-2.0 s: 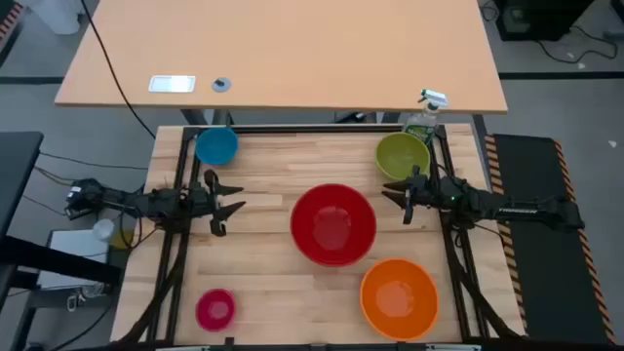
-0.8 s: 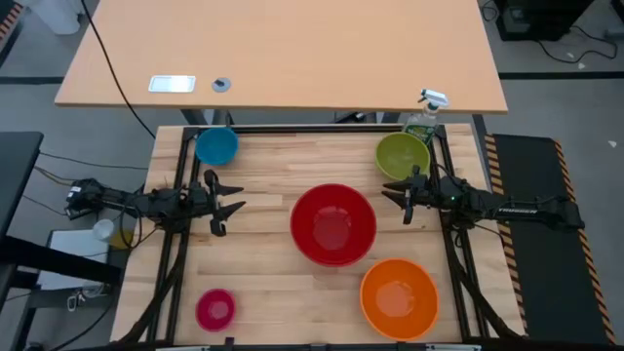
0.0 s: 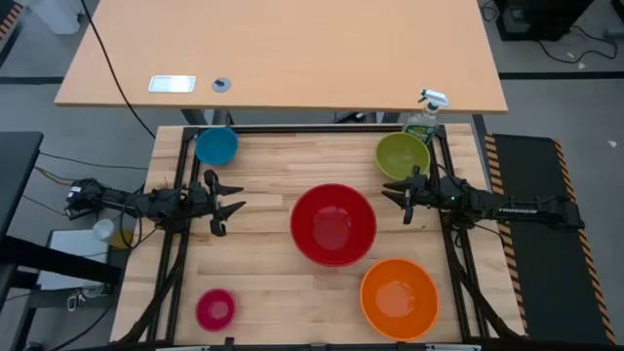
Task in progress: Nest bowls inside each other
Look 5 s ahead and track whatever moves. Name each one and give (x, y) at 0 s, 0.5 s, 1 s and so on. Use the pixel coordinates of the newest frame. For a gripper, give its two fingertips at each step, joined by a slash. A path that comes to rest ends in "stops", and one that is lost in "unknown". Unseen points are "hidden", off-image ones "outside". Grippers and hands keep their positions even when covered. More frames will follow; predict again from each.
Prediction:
robot's left gripper: (244, 190)/(246, 202) (244, 190)/(246, 202) (244, 190)/(246, 202) (241, 187)/(242, 197) (234, 181)/(234, 192) (233, 179)/(234, 192) stops
robot's right gripper: (382, 191)/(383, 186) (382, 191)/(383, 186) (382, 191)/(383, 186) (383, 184)/(386, 178) (389, 176)/(389, 172) (376, 189)/(376, 185) (367, 224)/(369, 221) (384, 251)/(386, 247) (398, 267)/(407, 253) (407, 271)/(413, 261) (410, 272)/(410, 272)

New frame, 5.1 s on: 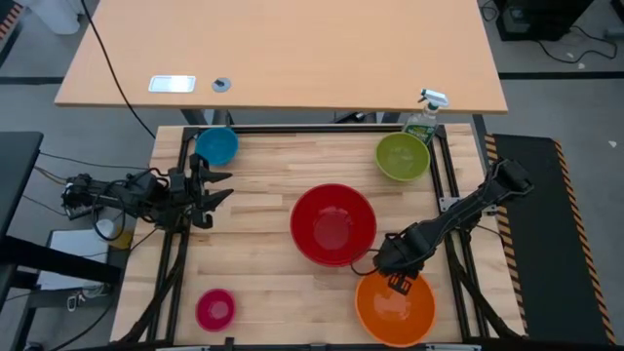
orange bowl: (395, 305) (386, 293) (343, 224) (335, 222) stops
green bowl: (403, 157) (403, 157) (403, 157) (403, 157) (403, 157) (403, 157) (403, 157) (404, 157) (416, 155) (351, 194) (329, 218)
robot's right gripper: (410, 273)/(410, 272) (402, 267)/(402, 266) (369, 209)/(369, 208) (360, 204)/(361, 204) (355, 200)/(364, 195) (394, 185)/(403, 176) (395, 185)/(403, 173) (402, 183)/(404, 178) (403, 185)/(403, 184) (345, 228)/(345, 227) (334, 249)/(334, 247)

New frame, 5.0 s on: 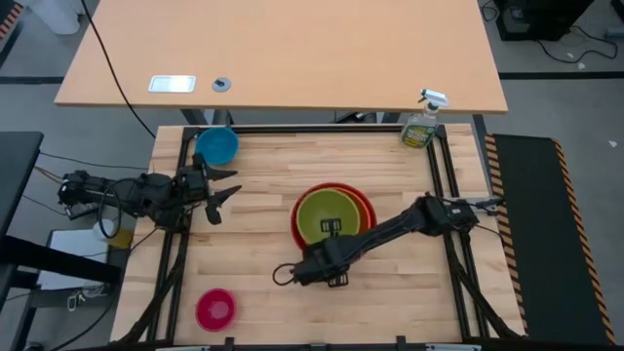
blue bowl: (216, 146) (216, 146) (216, 146) (216, 146) (216, 146) (216, 146) (230, 155) (275, 183) (305, 201) (321, 210) (332, 220)
robot's left gripper: (238, 173)/(241, 185) (238, 173)/(241, 185) (240, 173)/(245, 184) (239, 160)/(246, 169) (230, 153)/(236, 161) (225, 157)/(229, 164) (231, 166)/(231, 166) (275, 176)/(275, 176) (307, 244)/(307, 244) (327, 234)/(327, 234) (324, 232)/(321, 237)
robot's right gripper: (333, 248)/(333, 247) (335, 252)/(335, 239) (334, 233)/(337, 219) (341, 222)/(346, 211) (336, 230)/(340, 218) (331, 235)/(335, 223) (333, 234)/(337, 223) (359, 217)/(364, 208) (365, 213)/(370, 204) stops

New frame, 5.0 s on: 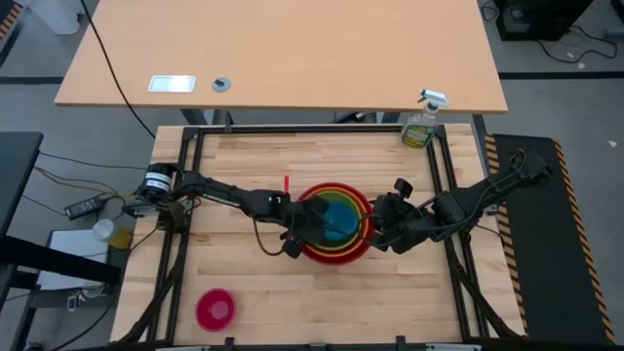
small pink bowl: (215, 310) (215, 310) (215, 310) (215, 310) (214, 304) (249, 272) (294, 233) (314, 225) (328, 225) stops
robot's left gripper: (324, 232)/(320, 238) (310, 240)/(301, 253) (251, 271)/(244, 281) (233, 280)/(226, 290) (229, 284)/(223, 292) (242, 276)/(242, 276) (293, 218)/(293, 219) (322, 201)/(322, 201) (330, 209)/(329, 213) (332, 200)/(329, 216) (289, 204)/(288, 217)
robot's right gripper: (365, 213)/(370, 204) (365, 216)/(370, 207) (363, 222)/(368, 212) (360, 224)/(364, 214) (359, 224)/(363, 214) (358, 224)/(363, 214) (359, 223)/(364, 214) (360, 216)/(365, 207) (362, 215)/(367, 206) (361, 218)/(367, 209) (366, 216)/(372, 207)

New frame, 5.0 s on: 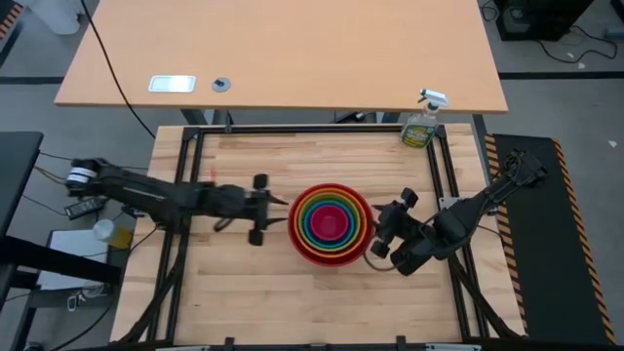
robot's left gripper: (289, 204)/(288, 217) (265, 211)/(264, 221) (253, 203)/(252, 213) (251, 208)/(251, 218) (252, 212)/(251, 222) (250, 222)/(248, 231) stops
robot's right gripper: (366, 216)/(372, 207) (356, 220)/(359, 213) (376, 207)/(377, 200) (390, 200)/(392, 194) (387, 208)/(388, 203) (391, 191)/(394, 186) stops

